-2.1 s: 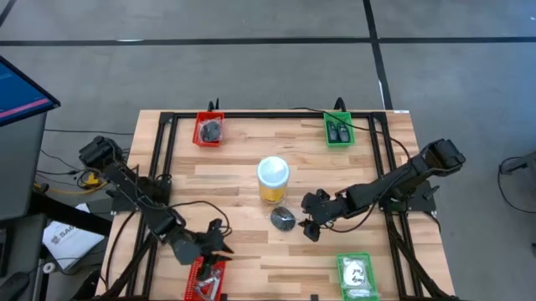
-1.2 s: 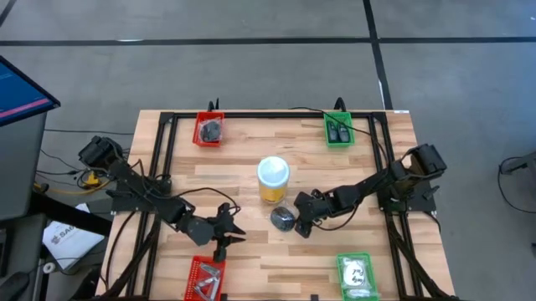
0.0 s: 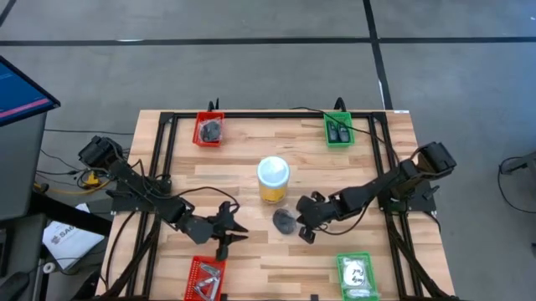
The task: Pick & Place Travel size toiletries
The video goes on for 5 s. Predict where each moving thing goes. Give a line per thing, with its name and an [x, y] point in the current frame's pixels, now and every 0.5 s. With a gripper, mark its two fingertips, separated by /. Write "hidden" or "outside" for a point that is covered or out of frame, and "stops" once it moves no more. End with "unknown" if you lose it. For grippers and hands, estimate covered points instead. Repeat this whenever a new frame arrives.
dark round item in clear bag: [285, 220] [283, 222] [277, 228] [276, 236] [276, 237] [272, 234] [268, 230] [266, 226] [266, 223] [263, 221] [249, 201]
robot's left gripper: [248, 232]/[248, 237] [253, 231]/[253, 237] [256, 231]/[256, 236] [260, 225]/[260, 231] [265, 221]/[262, 232] [269, 214]/[264, 227] [268, 218]/[262, 231] [265, 224]/[263, 228] [265, 225]/[264, 226] [264, 226]/[264, 227] [250, 204]/[249, 205]
robot's right gripper: [297, 221]/[297, 221] [289, 227]/[289, 227] [284, 234]/[284, 234] [283, 241]/[283, 241] [283, 244]/[283, 244] [282, 245]/[282, 245] [274, 232]/[274, 232] [275, 227]/[275, 227] [279, 226]/[279, 225] [290, 227]/[289, 218] [299, 220]/[300, 210]

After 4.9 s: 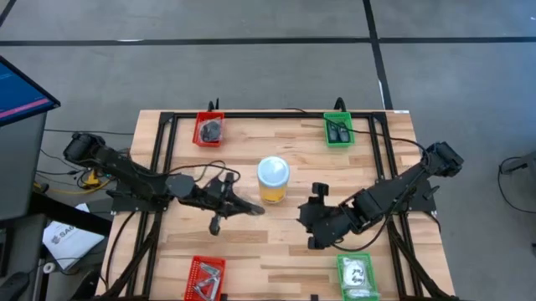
dark round item in clear bag: [253, 207] [234, 176] [216, 145] [210, 131] stops
robot's left gripper: [254, 209]/[254, 211] [236, 178]/[236, 179] [219, 149]/[220, 150] [215, 133]/[216, 134] [205, 129]/[206, 130] [199, 130]/[200, 130] [196, 129]/[197, 129] [199, 129]/[200, 130] [201, 127]/[205, 128] [201, 125]/[208, 127] [203, 120]/[213, 122]
robot's right gripper: [297, 218]/[297, 208] [313, 213]/[317, 205] [325, 208]/[329, 201] stops

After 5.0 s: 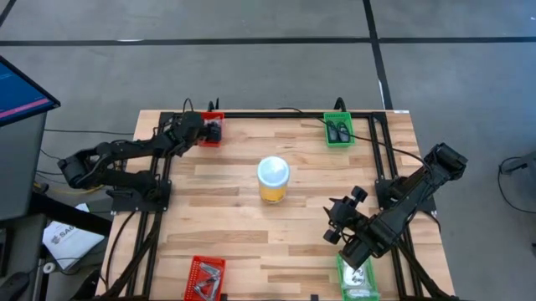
robot's left gripper: [203, 120]/[213, 122] [210, 118]/[220, 120] [224, 126]/[232, 133] [232, 145]/[236, 154] [235, 162]/[237, 173] [235, 160]/[237, 170] [235, 159]/[237, 170] [235, 159]/[237, 170] [234, 161]/[236, 171] [234, 160]/[236, 170] [224, 164]/[225, 175]
robot's right gripper: [324, 206]/[329, 199] [323, 204]/[328, 197] [329, 188]/[335, 182] [327, 177]/[334, 172] [343, 162]/[349, 158] [351, 150]/[358, 147] [333, 168]/[340, 164] [282, 187]/[285, 179] [291, 160]/[293, 152] [320, 160]/[321, 153] [325, 163]/[327, 156]

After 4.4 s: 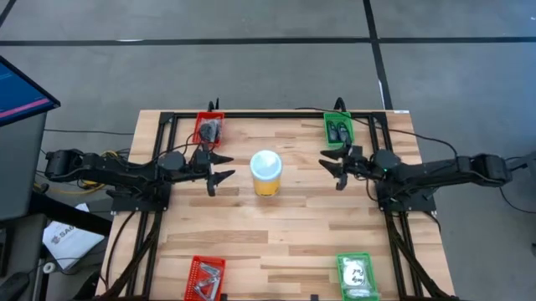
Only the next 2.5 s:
robot's left gripper: [234, 160]/[236, 170] [227, 163]/[228, 174] [218, 166]/[218, 177] [207, 164]/[207, 175] [208, 163]/[209, 175] [211, 165]/[212, 176]
robot's right gripper: [317, 158]/[319, 151] [324, 164]/[325, 157] [330, 159]/[333, 152] [338, 160]/[340, 153] stops

